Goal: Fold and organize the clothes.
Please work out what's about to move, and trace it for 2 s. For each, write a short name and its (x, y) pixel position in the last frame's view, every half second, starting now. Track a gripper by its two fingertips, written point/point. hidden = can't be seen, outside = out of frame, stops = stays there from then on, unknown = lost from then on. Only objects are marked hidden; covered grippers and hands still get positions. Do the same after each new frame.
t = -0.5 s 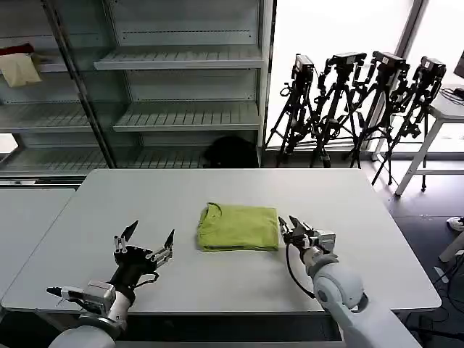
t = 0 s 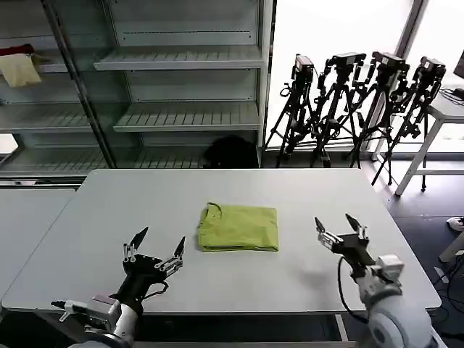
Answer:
robot's left gripper: (149, 228)/(181, 235) (143, 230)/(175, 236) (131, 246)/(165, 250) (122, 258)/(156, 259) (114, 261)/(149, 261)
robot's right gripper: (312, 214)/(338, 210) (349, 244)/(381, 242) (358, 267)/(394, 265) (363, 274)/(400, 272) (364, 275)/(401, 274)

